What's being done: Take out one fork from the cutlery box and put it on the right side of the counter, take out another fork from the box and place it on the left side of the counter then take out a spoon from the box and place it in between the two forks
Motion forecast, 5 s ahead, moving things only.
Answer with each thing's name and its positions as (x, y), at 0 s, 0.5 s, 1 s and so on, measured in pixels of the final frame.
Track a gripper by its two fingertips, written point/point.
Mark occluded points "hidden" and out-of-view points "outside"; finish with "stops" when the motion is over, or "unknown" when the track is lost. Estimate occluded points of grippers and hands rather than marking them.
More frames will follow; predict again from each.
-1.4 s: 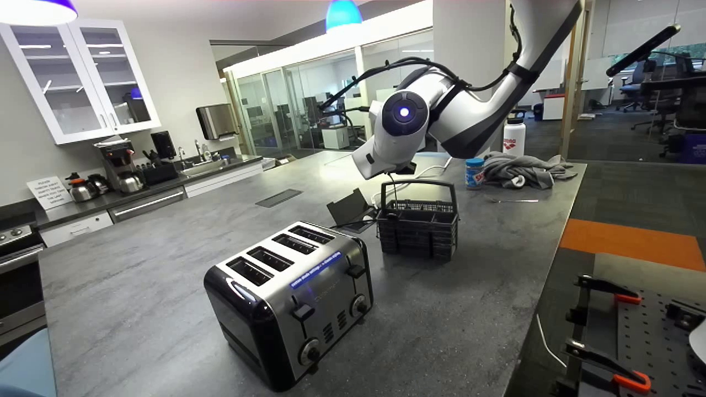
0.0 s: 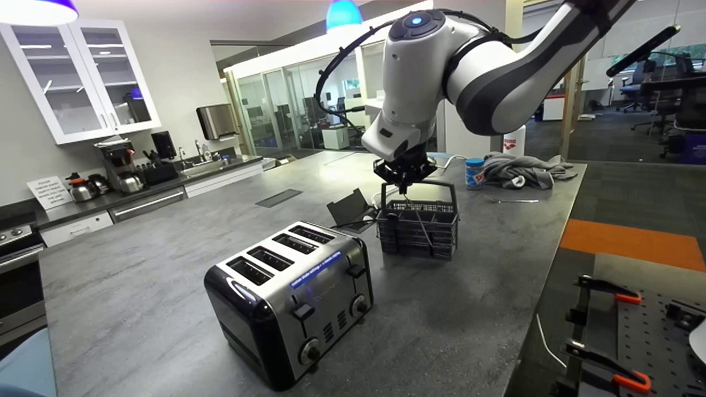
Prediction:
silver fork: (418, 221) (434, 232) (450, 243) (464, 253) (463, 264) (453, 278) stops
gripper: (400, 191)/(402, 191) (418, 199)/(419, 199) (429, 222)/(430, 221) (438, 239)/(439, 238) (439, 249)/(440, 248) (428, 253)/(437, 248) (397, 240)/(426, 230) (380, 219)/(414, 217) (374, 206)/(405, 211) (379, 208)/(410, 212) (385, 210)/(418, 206)

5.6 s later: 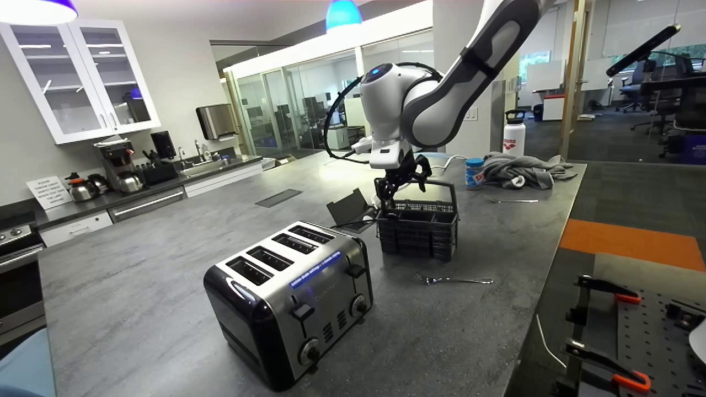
silver spoon: (393, 228) (393, 228) (393, 228) (393, 228) (393, 228) (393, 228) (393, 228) (389, 227) (380, 219) (369, 194) (373, 167)
gripper: (394, 206)/(420, 191) (394, 207)/(419, 189) (394, 213)/(409, 190) (398, 221)/(408, 195) (399, 224)/(407, 199) (392, 224)/(400, 198) (391, 221)/(395, 209) (390, 216)/(390, 213) (383, 205)/(384, 203) (373, 179)/(375, 177) (368, 144)/(370, 142)

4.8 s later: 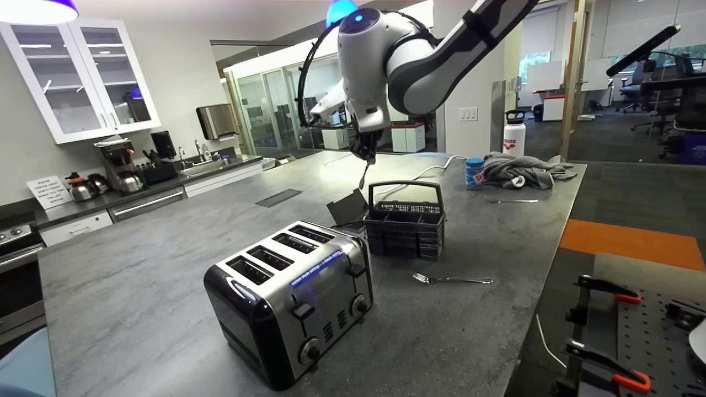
silver spoon: (365, 172) (385, 159) (405, 147) (426, 142) (456, 171) (462, 201) (462, 204) (458, 199) (457, 205) (460, 211) (462, 215)
gripper: (369, 158)/(370, 157) (375, 122)/(377, 121) (408, 111)/(411, 110) (439, 129)/(441, 129) (468, 160)/(470, 160) (480, 192)/(482, 193) (474, 190)/(477, 191) (473, 189)/(476, 190) (466, 194)/(468, 194) (476, 205)/(478, 206) (475, 214)/(484, 217)

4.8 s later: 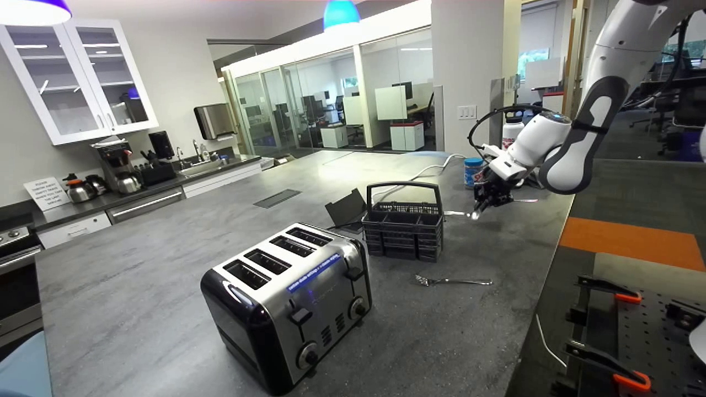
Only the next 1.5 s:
gripper: (475, 207)/(479, 209) (467, 215)/(485, 221) (455, 185)/(481, 192) (459, 162)/(487, 165)

